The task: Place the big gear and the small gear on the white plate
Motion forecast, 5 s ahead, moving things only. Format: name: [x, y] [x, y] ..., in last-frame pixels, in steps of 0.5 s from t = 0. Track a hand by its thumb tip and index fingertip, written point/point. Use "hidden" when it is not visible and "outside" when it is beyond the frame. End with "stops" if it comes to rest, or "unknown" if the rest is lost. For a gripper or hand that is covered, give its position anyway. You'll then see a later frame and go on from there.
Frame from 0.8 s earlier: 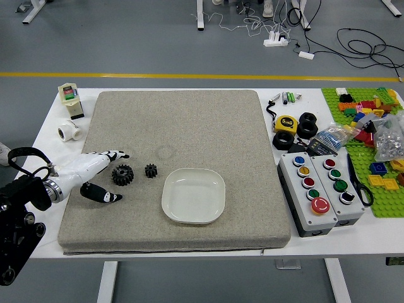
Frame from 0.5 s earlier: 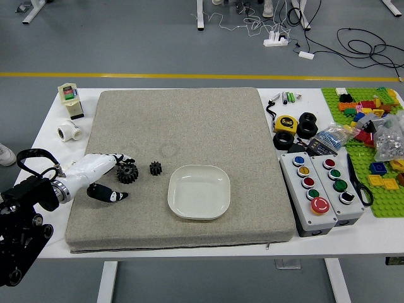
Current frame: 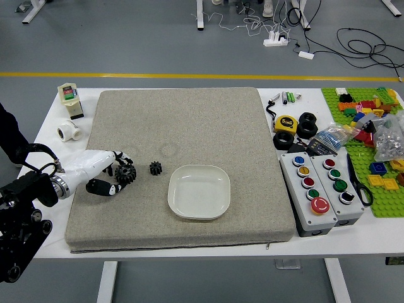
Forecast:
big black gear: [126, 174] [131, 167] [182, 182] [198, 198] [196, 203] stops
white and black robot hand: [125, 184]/[132, 163] [131, 176]/[138, 156] [180, 193]/[192, 171] [192, 207]/[208, 183] [191, 203]/[205, 162] [172, 176]/[184, 142] [160, 173]/[170, 155] [156, 174]/[165, 162] [154, 176]/[162, 163] [155, 176]/[162, 165] [161, 171]/[168, 160]

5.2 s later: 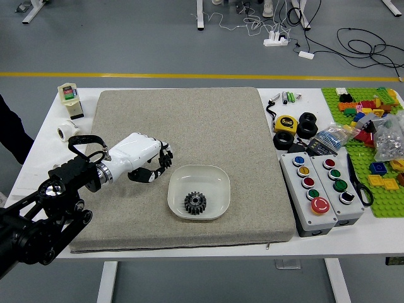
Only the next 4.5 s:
small black gear: [165, 161] [209, 175] [217, 189] stops
white and black robot hand: [164, 169]/[171, 157] [207, 183]/[216, 170] [200, 198]/[212, 163] [191, 151]/[187, 100] [119, 106]/[117, 90] [77, 96]/[86, 92] [69, 97]/[82, 95] [66, 93]/[80, 91] [62, 92]/[76, 90] [61, 93]/[76, 92]

